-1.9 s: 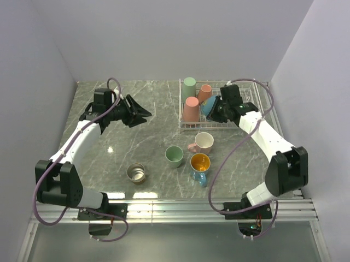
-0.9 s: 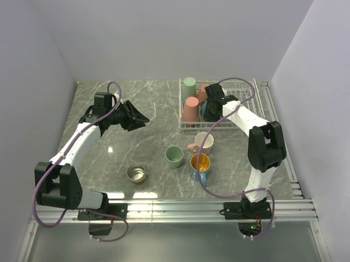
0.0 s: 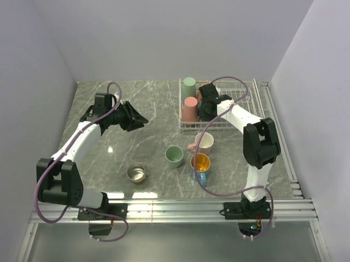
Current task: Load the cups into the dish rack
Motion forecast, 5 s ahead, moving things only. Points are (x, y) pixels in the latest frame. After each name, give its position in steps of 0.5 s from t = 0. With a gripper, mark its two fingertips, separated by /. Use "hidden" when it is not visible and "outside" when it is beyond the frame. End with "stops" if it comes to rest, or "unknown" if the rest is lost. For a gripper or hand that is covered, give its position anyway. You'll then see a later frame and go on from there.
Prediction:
light green cup: (174, 157) (174, 157) (174, 157) (174, 157) (174, 157) (174, 156) (175, 156) (173, 140) (176, 114) (177, 110) (175, 105)
robot's left gripper: (144, 125)/(147, 121) (144, 126)/(148, 122) (141, 126)/(145, 122) (150, 135)/(155, 133) (158, 142)/(163, 141) (164, 150)/(169, 150) (167, 152)/(167, 152) (163, 136)/(163, 136) (167, 114)/(167, 114) (166, 110)/(166, 110) (165, 106)/(165, 106)
robot's right gripper: (202, 119)/(206, 120) (199, 119)/(209, 121) (203, 118)/(213, 120) (210, 115)/(221, 117) (218, 120)/(229, 123) (222, 126)/(233, 130) (225, 126)/(236, 129) (218, 120)/(231, 124) (193, 106)/(202, 114) (187, 100)/(189, 111) (180, 100)/(180, 112)

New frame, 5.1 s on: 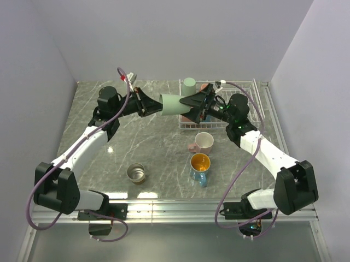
light green cup: (175, 104) (174, 104) (177, 100) (201, 86) (224, 89) (230, 92) (226, 90) (222, 91) stops
robot's left gripper: (165, 106)/(165, 106) (165, 106)/(165, 106) (163, 109)/(165, 106) (144, 110)/(148, 106) (138, 117)/(143, 113) (130, 123)/(135, 118) (131, 131)/(139, 126) (133, 126)/(139, 122) (141, 122)/(147, 119) (147, 120)/(153, 117) (169, 121)/(174, 119)
robot's right gripper: (180, 100)/(180, 112) (178, 100)/(177, 109) (176, 98)/(176, 108) (204, 76)/(208, 86) (226, 85)/(237, 92) (229, 87)/(241, 94) (223, 85)/(234, 92) (220, 87)/(231, 93) (217, 87)/(230, 95) (215, 85)/(230, 93) (228, 79)/(245, 90)

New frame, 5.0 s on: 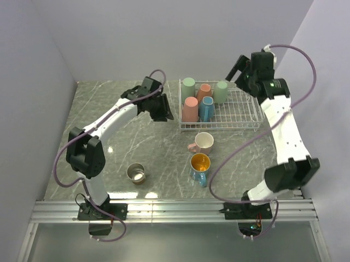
pale pink mug with white interior: (203, 144) (203, 144) (203, 144) (203, 144) (203, 144) (203, 144) (202, 143) (201, 141) (203, 137) (203, 129) (195, 109)
robot's left gripper: (167, 120)/(173, 118) (182, 134)/(187, 134) (187, 141)/(192, 142) (186, 145)/(192, 147) (189, 139)/(195, 141) (191, 145)/(195, 148) (189, 147)/(194, 150) (191, 148)/(194, 149) (192, 145)/(195, 147) (198, 133)/(200, 134) (182, 107)/(185, 107)
robot's right gripper: (228, 77)/(245, 88) (228, 109)/(245, 118) (227, 112)/(244, 121) (230, 114)/(247, 124) (228, 115)/(246, 124) (228, 116)/(245, 125) (227, 115)/(245, 124) (227, 115)/(244, 124) (227, 116)/(244, 125) (227, 114)/(244, 123) (215, 99)/(226, 109)

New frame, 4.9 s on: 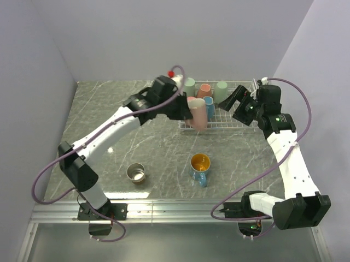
pale pink mug with white interior: (197, 115) (189, 95) (190, 85) (193, 79) (196, 80) (196, 78) (197, 77) (197, 77) (196, 78) stops
robot's left gripper: (189, 117)/(192, 117) (179, 98)/(181, 97) (180, 87)/(180, 85) (182, 84)/(182, 83) (186, 87)/(186, 85) (187, 86)/(187, 84) (188, 85)/(188, 83) (189, 84)/(189, 82) (189, 85)/(190, 83) (193, 94)/(195, 89) (191, 95)/(194, 89)
robot's right gripper: (219, 105)/(233, 115) (208, 91)/(212, 103) (210, 81)/(208, 94) (210, 79)/(207, 91) (205, 78)/(202, 91) (203, 77)/(200, 89) (202, 74)/(199, 87) (202, 73)/(199, 86) (202, 74)/(199, 86) (199, 76)/(197, 88) (200, 77)/(198, 89)

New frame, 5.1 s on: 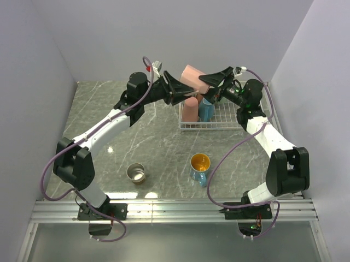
pale pink mug with white interior: (195, 80) (203, 80) (224, 88) (234, 101) (229, 108) (225, 111) stops
robot's left gripper: (190, 95)/(193, 89) (174, 96)/(177, 90) (156, 105)/(159, 100) (154, 111)/(158, 106) (153, 113)/(157, 107) (153, 113)/(157, 108) (154, 113)/(157, 108) (153, 113)/(157, 108) (153, 113)/(157, 108) (159, 113)/(165, 110) (174, 145)/(180, 146)
robot's right gripper: (200, 77)/(198, 89) (208, 77)/(207, 89) (227, 84)/(233, 96) (234, 94)/(245, 106) (223, 99)/(238, 107) (222, 106)/(238, 111) (218, 107)/(234, 111) (217, 107)/(233, 111) (217, 100)/(235, 105) (224, 84)/(244, 92) (228, 103)/(246, 110)

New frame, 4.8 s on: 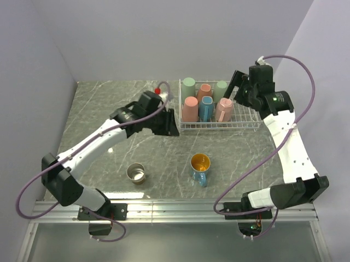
blue butterfly mug with orange interior: (200, 168) (200, 168) (200, 168) (199, 168) (192, 149) (182, 106) (182, 92) (183, 87) (184, 84) (196, 78) (210, 72)
robot's left gripper: (173, 134)/(179, 134) (177, 152)/(183, 154) (190, 159)/(195, 162) (192, 160)/(192, 160) (183, 140)/(183, 140) (165, 99)/(165, 99) (169, 91)/(169, 91) (170, 87)/(170, 87) (171, 85)/(171, 85) (169, 91)/(171, 89) (160, 95)/(166, 91)
robot's right gripper: (226, 94)/(246, 101) (232, 104)/(250, 112) (231, 104)/(250, 112) (231, 106)/(249, 114) (230, 95)/(247, 105) (214, 92)/(219, 105) (195, 94)/(196, 106) (190, 90)/(189, 99) (186, 91)/(185, 94) (187, 91)/(186, 94) (218, 76)/(218, 79)

